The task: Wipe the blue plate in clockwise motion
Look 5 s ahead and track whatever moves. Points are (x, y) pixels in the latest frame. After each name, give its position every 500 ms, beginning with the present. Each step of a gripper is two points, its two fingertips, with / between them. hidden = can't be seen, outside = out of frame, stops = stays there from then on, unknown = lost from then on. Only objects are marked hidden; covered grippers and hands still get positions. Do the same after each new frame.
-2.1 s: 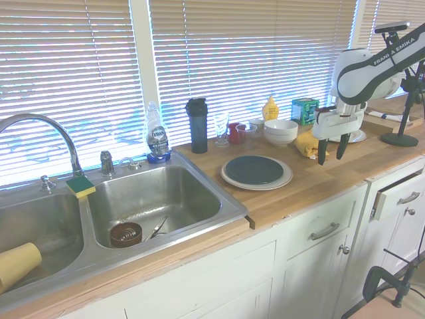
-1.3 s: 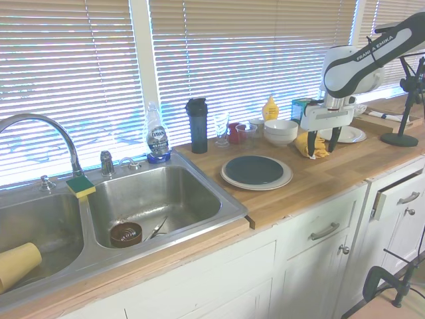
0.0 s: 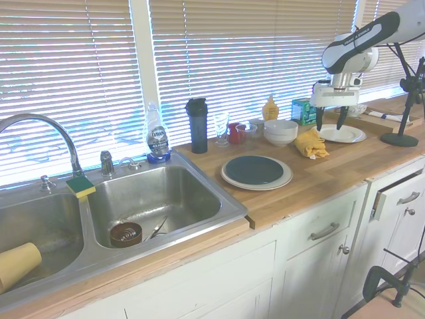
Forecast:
yellow cloth: (311, 144) (311, 144) (311, 144) (310, 145) (307, 145) (305, 145) (305, 145) (305, 145) (305, 146) (302, 148) (296, 143)
robot gripper: (319, 130)/(338, 130) (310, 136)/(329, 138) (308, 140)/(327, 143) (307, 142)/(326, 148) (304, 141)/(322, 150) (302, 141)/(319, 150) (302, 141)/(317, 149) (304, 142)/(314, 145) (304, 142)/(313, 144) (301, 144)/(309, 145) (294, 139)/(303, 138)

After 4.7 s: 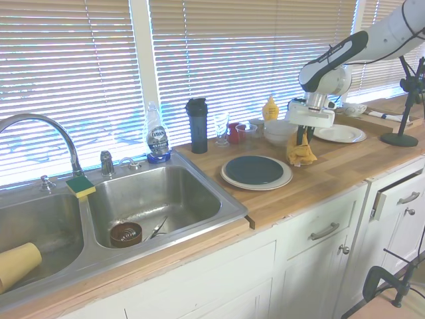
yellow cloth: (300, 150) (293, 138) (285, 131) (276, 144) (267, 156) (259, 163) (253, 162) (247, 162) (247, 159) (254, 156) (265, 156)
robot gripper: (299, 146)/(307, 146) (290, 135)/(300, 134) (282, 129)/(292, 127) (272, 140)/(282, 138) (263, 152)/(272, 150) (255, 159)/(264, 157) (249, 158)/(258, 156) (243, 158)/(253, 156) (244, 155)/(253, 153) (251, 151)/(260, 149) (262, 151)/(271, 149)

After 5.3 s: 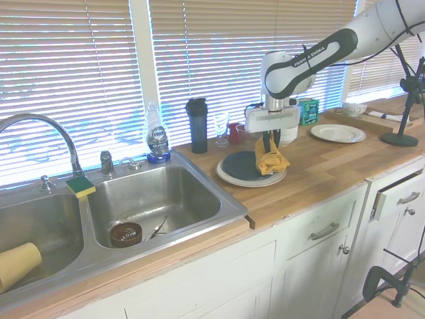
yellow cloth: (271, 157) (261, 162) (251, 166) (241, 162) (244, 158) (252, 154) (258, 152) (261, 150) (264, 149) (286, 146) (305, 147)
robot gripper: (268, 153)/(276, 151) (258, 158)/(267, 156) (248, 161)/(257, 159) (237, 157)/(245, 155) (241, 153)/(249, 151) (249, 150)/(257, 148) (255, 147)/(264, 145) (258, 146)/(267, 144) (260, 146)/(270, 143) (282, 142)/(292, 140) (302, 143)/(311, 140)

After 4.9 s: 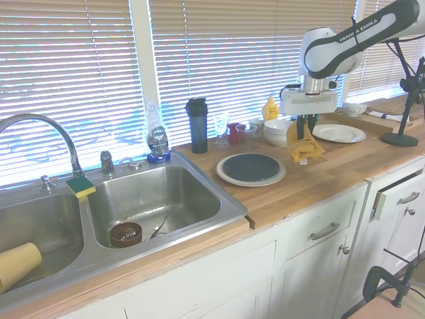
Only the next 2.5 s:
yellow cloth: (303, 143) (312, 162) (308, 172) (305, 173) stops
robot gripper: (300, 140)/(309, 137) (308, 158)/(317, 154) (305, 168)/(313, 164) (301, 169)/(310, 165) (300, 169)/(311, 165) (297, 169)/(312, 165)

